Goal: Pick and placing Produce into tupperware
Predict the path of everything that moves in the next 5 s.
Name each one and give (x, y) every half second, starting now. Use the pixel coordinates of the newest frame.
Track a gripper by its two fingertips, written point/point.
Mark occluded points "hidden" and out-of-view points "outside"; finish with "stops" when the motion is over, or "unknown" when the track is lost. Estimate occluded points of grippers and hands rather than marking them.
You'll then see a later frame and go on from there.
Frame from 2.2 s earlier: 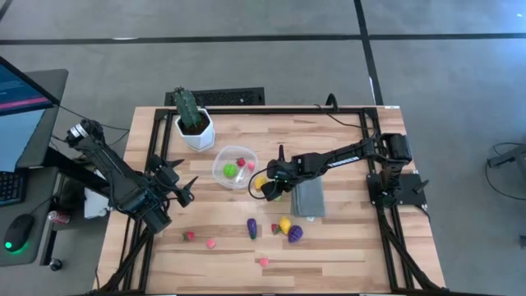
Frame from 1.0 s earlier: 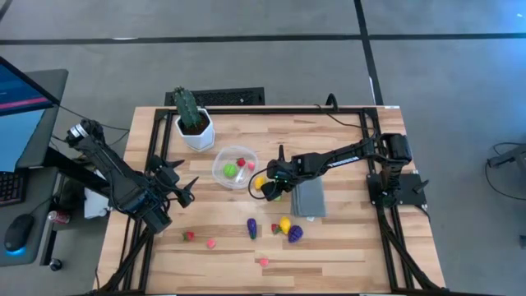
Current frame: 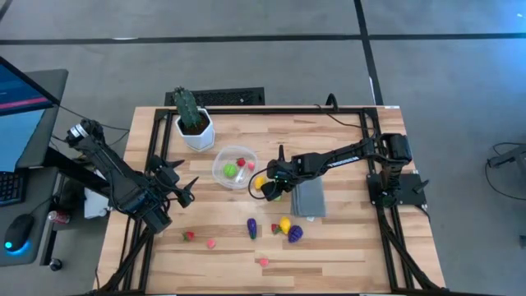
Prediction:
green toy celery: (276, 192) (276, 192) (277, 193) (270, 181) (260, 166) (253, 156) (244, 158) (234, 166) (232, 173) (234, 178) (235, 178)
round green toy fruit: (230, 170) (230, 170) (230, 170) (230, 170) (230, 170) (230, 170) (230, 170) (230, 168) (231, 162) (233, 156) (236, 157)
robot's right gripper: (270, 193)/(278, 189) (271, 194)/(278, 190) (271, 195)/(278, 191) (269, 190)/(275, 187) (258, 168)/(263, 165) (253, 158)/(257, 155) (245, 158)/(250, 156) (232, 170)/(236, 168) (231, 171)/(236, 169) (233, 171)/(238, 168) (262, 171)/(265, 164)

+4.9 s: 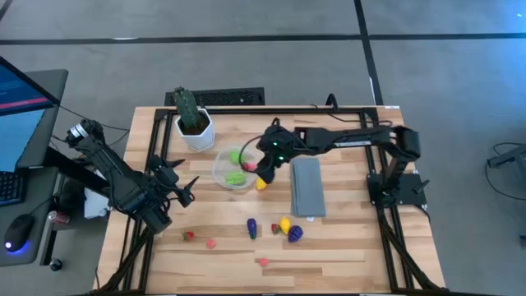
yellow toy lemon: (261, 183) (261, 183) (261, 183) (261, 183) (261, 183) (261, 183) (261, 184) (265, 184) (270, 184) (277, 181) (279, 178)
robot's left gripper: (186, 160)/(199, 175) (188, 164)/(201, 178) (191, 175)/(203, 189) stops
robot's right gripper: (255, 171)/(258, 165) (298, 181)/(300, 173) (295, 180)/(297, 173) (277, 190)/(277, 178) (268, 184)/(265, 170) (264, 186)/(260, 171) (261, 191)/(257, 176) (262, 192)/(258, 178) (271, 194)/(267, 180) (275, 192)/(273, 178) (280, 192)/(278, 179)

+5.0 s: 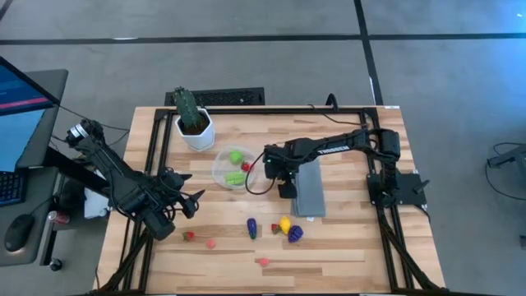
robot's right gripper: (280, 192)/(278, 179) (286, 187)/(286, 174) (285, 186)/(285, 172) (288, 188)/(288, 174) stops

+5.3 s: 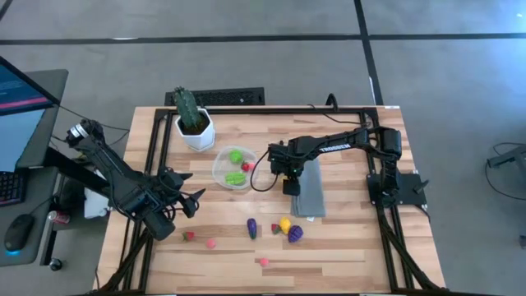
yellow toy lemon: (286, 175) (278, 179) (270, 183) (253, 172) (241, 163) (238, 158) (238, 155) (237, 157) (233, 166) stops
robot's right gripper: (287, 187)/(287, 176) (286, 192)/(286, 182) (271, 190)/(270, 180) (253, 179)/(251, 168) (240, 172)/(237, 160) (234, 166)/(233, 153) (236, 163)/(236, 152) (235, 164)/(236, 153) (231, 176)/(233, 166) (233, 170)/(236, 160) (233, 174)/(235, 164)

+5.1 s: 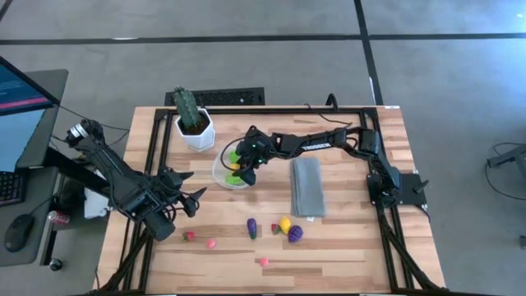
yellow toy lemon: (236, 166) (242, 167) (243, 168) (244, 170) (245, 171) stops
robot's left gripper: (194, 173)/(206, 187) (194, 173)/(206, 187) (195, 174)/(207, 188) (192, 194)/(201, 210) (189, 205)/(193, 224) (188, 222)/(189, 241) (191, 229)/(193, 248) (186, 229)/(189, 247) (183, 225)/(186, 243) (187, 227)/(189, 245) (187, 228)/(189, 245)
robot's right gripper: (233, 174)/(235, 165) (233, 175)/(235, 162) (235, 174)/(235, 160) (269, 184)/(268, 170) (300, 204)/(298, 189) (298, 201)/(298, 184) (296, 201)/(296, 184) (294, 202)/(293, 185) stops

